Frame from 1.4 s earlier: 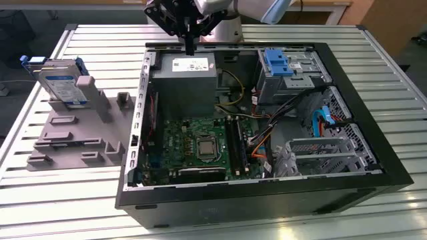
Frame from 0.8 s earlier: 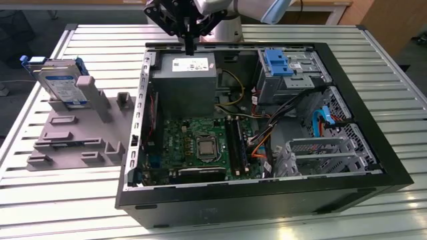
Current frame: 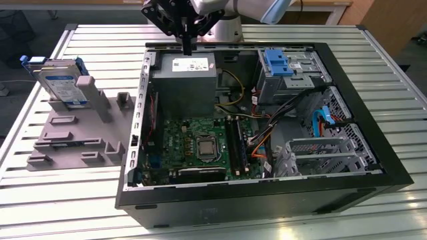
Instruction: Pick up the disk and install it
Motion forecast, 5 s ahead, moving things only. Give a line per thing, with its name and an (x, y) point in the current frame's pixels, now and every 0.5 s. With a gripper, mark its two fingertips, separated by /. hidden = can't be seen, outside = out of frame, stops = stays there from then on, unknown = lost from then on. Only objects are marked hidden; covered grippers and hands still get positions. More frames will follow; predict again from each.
gripper: (190, 54)/(190, 54) (189, 54)/(189, 54) (188, 54)/(188, 54) (187, 54)/(187, 54) (186, 55)/(186, 55) (185, 55)/(185, 55) (184, 55)/(183, 55) stops

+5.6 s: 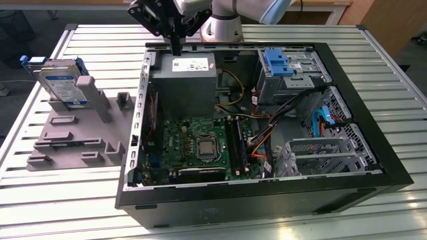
gripper: (180, 55)/(180, 55) (179, 55)/(179, 55) (179, 55)/(178, 55) (178, 55)/(178, 55) (177, 55)/(177, 55) (176, 55)/(176, 55) (176, 55)/(175, 55) (174, 56)/(174, 56) (172, 56)/(172, 56) (169, 55)/(169, 55) (166, 54)/(166, 54)

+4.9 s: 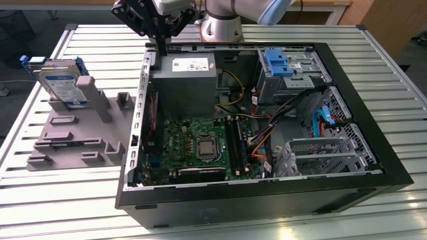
gripper: (167, 55)/(166, 55) (163, 53)/(163, 53) (160, 52)/(159, 52) (158, 52)/(158, 52) (158, 52)/(158, 52) (157, 52)/(157, 52) (156, 52)/(156, 52) stops

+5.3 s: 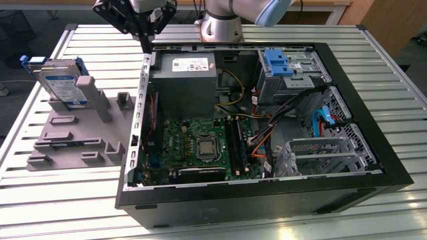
gripper: (152, 53)/(151, 53) (150, 53)/(150, 53) (149, 53)/(149, 53) (148, 53)/(148, 53) (148, 53)/(147, 53) (146, 54)/(146, 54) (145, 54)/(145, 54) (144, 54)/(143, 54) (143, 55)/(142, 55) stops

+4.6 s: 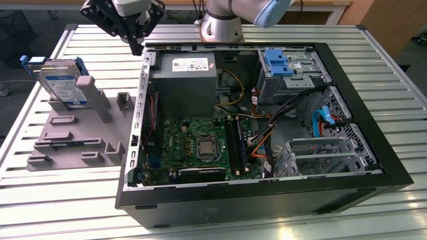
gripper: (141, 55)/(141, 55) (140, 55)/(140, 55) (139, 55)/(138, 55) (137, 55)/(137, 55) (136, 56)/(135, 56) (134, 56)/(134, 56) (133, 56)/(133, 56) (132, 56)/(131, 56) stops

